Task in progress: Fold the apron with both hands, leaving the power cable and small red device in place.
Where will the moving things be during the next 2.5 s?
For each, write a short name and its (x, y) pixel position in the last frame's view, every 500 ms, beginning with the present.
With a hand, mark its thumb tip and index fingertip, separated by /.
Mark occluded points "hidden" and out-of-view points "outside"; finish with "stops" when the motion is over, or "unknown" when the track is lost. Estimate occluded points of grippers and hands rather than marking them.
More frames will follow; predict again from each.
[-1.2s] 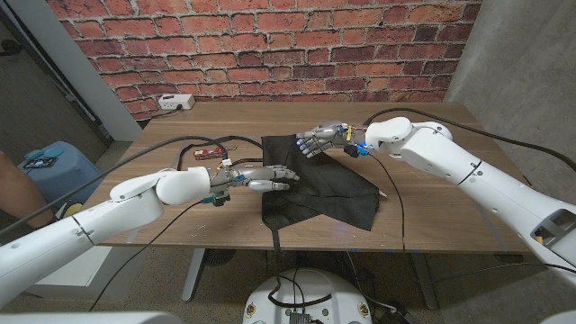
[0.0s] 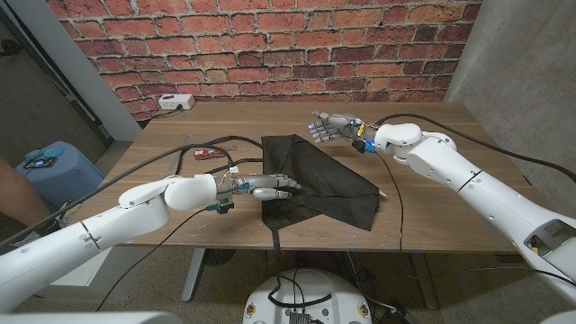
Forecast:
right robot hand: (313, 113)/(309, 127) (324, 105)/(317, 118) (331, 101)/(322, 113) (335, 100)/(325, 112) stops

